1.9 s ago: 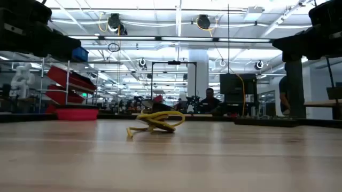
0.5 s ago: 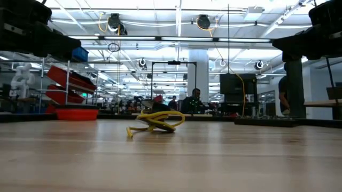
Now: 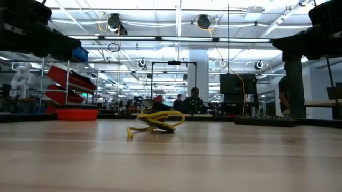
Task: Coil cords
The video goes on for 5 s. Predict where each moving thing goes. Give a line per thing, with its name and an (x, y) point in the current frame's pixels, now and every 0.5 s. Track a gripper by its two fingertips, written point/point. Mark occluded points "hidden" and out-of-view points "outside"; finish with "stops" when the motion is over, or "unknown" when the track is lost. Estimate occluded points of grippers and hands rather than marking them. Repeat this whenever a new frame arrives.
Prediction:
robot's left gripper: (80, 46)/(79, 45) (80, 46)/(79, 45) (80, 46)/(79, 45) (80, 46)/(79, 45) (80, 46)/(79, 45) (80, 46)/(79, 45) (80, 46)/(79, 45) (80, 46)/(79, 45) (79, 14)/(78, 13) outside outside

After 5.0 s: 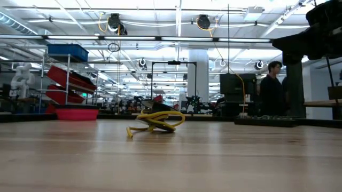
robot's left gripper: outside outside outside (138, 56)/(137, 56) (159, 67)/(151, 76) (152, 69)/(137, 88) (152, 69)/(139, 87) (153, 71)/(140, 89) (153, 94)/(140, 114) (157, 90)/(146, 109) (157, 89)/(147, 108)
robot's right gripper: (275, 39)/(275, 39) outside outside outside (244, 13)/(244, 13) stops

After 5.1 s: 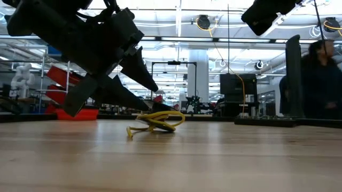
black spool: (158, 116) (161, 116) (162, 116) (162, 116) (166, 115) (169, 115) (168, 115) (168, 115) (171, 114) stops
yellow cord: (157, 121) (160, 121) (160, 121) (160, 121) (164, 121) (167, 121) (167, 120) (169, 119) (171, 118) stops
robot's left gripper: (157, 89)/(146, 108) (153, 93)/(145, 107) (152, 94)/(145, 107) (153, 97)/(146, 111) (157, 99)/(151, 113) (159, 98)/(153, 112) (158, 97)/(152, 111) (155, 98)/(149, 112) (162, 92)/(157, 105) (161, 96)/(157, 106) (159, 105)/(158, 108)

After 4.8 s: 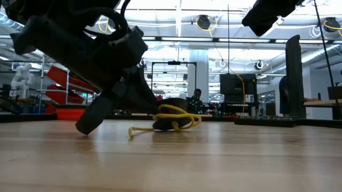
black spool: (172, 114) (170, 113) (175, 93) (175, 43) (156, 5) (150, 3) (146, 3) (145, 4) (145, 5) (143, 7) (143, 7)
yellow cord: (172, 118) (169, 116) (175, 104) (189, 94) (184, 72) (181, 70) (178, 70) (176, 71) (176, 72) (179, 74) (180, 59)
robot's left gripper: (160, 107)/(157, 112) (158, 104)/(157, 105) (166, 78)/(166, 78) (178, 26)/(178, 26) outside/(142, 0) outside (133, 0)/(133, 0) (133, 0)/(133, 0) (133, 0)/(133, 0) (133, 1)/(133, 1) (131, 5)/(131, 5)
robot's right gripper: (245, 19)/(245, 19) (245, 19)/(245, 19) (243, 18)/(243, 18) (235, 10)/(235, 10) (203, 26)/(203, 26) (197, 31)/(188, 50) (197, 43)/(187, 64) (198, 66)/(193, 75) (196, 76)/(196, 77) (197, 76)/(197, 76) (204, 16)/(204, 16)

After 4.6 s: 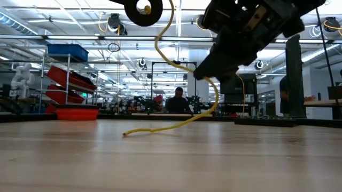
yellow cord: (180, 75) (180, 55) (180, 36) (169, 25) (139, 27) (109, 39) (107, 57) (117, 56) (98, 72) (78, 88) (65, 101)
robot's left gripper: (131, 3)/(131, 3) (131, 4)/(131, 4) (131, 4)/(131, 4) (131, 4)/(131, 4) (132, 6)/(132, 6) (131, 6)/(131, 6) (130, 5)/(130, 5) (129, 1)/(129, 1) outside outside outside
robot's right gripper: (199, 71)/(199, 71) outside outside outside outside outside outside outside outside outside outside

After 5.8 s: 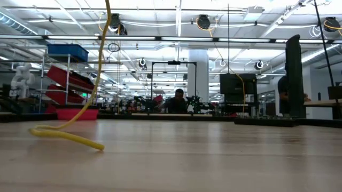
yellow cord: (79, 98) (70, 100) (62, 101) (113, 97) (128, 101) (129, 101) (129, 101) (130, 101) (128, 100) (121, 102) (113, 105)
robot's right gripper: outside outside outside outside outside outside outside outside outside (131, 30)/(140, 35) (131, 25)/(139, 29)

